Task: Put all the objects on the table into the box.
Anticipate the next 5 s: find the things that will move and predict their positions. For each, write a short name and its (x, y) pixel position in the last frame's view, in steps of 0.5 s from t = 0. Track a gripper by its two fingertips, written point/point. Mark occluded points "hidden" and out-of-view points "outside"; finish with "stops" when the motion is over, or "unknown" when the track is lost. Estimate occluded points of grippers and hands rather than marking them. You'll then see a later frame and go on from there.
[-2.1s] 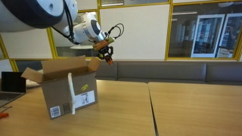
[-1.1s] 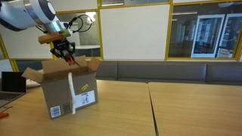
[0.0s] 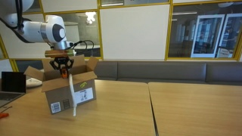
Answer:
orange-handled screwdriver: (65, 74) (61, 73) (57, 73) (53, 72) (52, 71) (52, 71) (50, 71) hidden hidden hidden hidden
cardboard box: (67, 84) (64, 82) (61, 81) (59, 81) (59, 81) (59, 80) (58, 79) (58, 79) (61, 80) (63, 81) (66, 82)
white rope: (73, 94) (68, 91) (63, 91) (59, 89) (59, 88) (58, 89) (54, 87) (52, 86) (55, 83) stops
gripper: (68, 74)/(62, 74) (66, 72)/(60, 73) (60, 71)/(54, 72) (56, 70)/(50, 71) (55, 71)/(49, 72) (55, 70)/(50, 71) (52, 69)/(47, 70) (56, 72)/(48, 73) (70, 80)/(58, 82) (82, 79)/(72, 82) (87, 77)/(77, 79)

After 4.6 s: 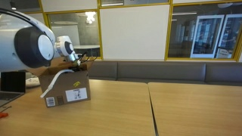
cardboard box: (64, 81) (67, 82) (73, 83) (76, 84) stops
white rope: (54, 81) (54, 82) (57, 83) (60, 86) (61, 88) (62, 90) stops
gripper: (84, 79)/(73, 81) (88, 77)/(78, 79) (94, 77)/(83, 79) (97, 72)/(86, 74) (86, 55)/(75, 57) (64, 62)/(54, 64) (52, 89)/(42, 87) (60, 121)/(53, 113) (58, 131)/(54, 120) outside/(43, 130) outside

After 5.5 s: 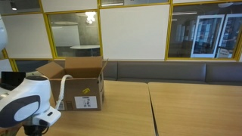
small orange cup: hidden hidden hidden hidden (51, 134) (51, 122) (49, 103) (44, 84) (42, 70) (48, 62) (59, 65)
gripper: outside outside outside outside outside (47, 133)/(42, 123) (46, 109)/(39, 103) (42, 89)/(34, 86) (41, 74)/(31, 72) (46, 65)/(35, 64) (67, 65)/(57, 64)

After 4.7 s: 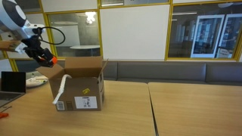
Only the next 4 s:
small orange cup: (51, 60) (64, 67) (76, 73) hidden hidden hidden hidden hidden hidden
gripper: (52, 64)/(42, 63) (73, 67)/(63, 65) (80, 76)/(71, 74) (85, 81)/(75, 78) (86, 76)/(77, 74) (87, 62)/(78, 61) (93, 55)/(84, 54) (104, 68)/(92, 67) (97, 81)/(77, 80)

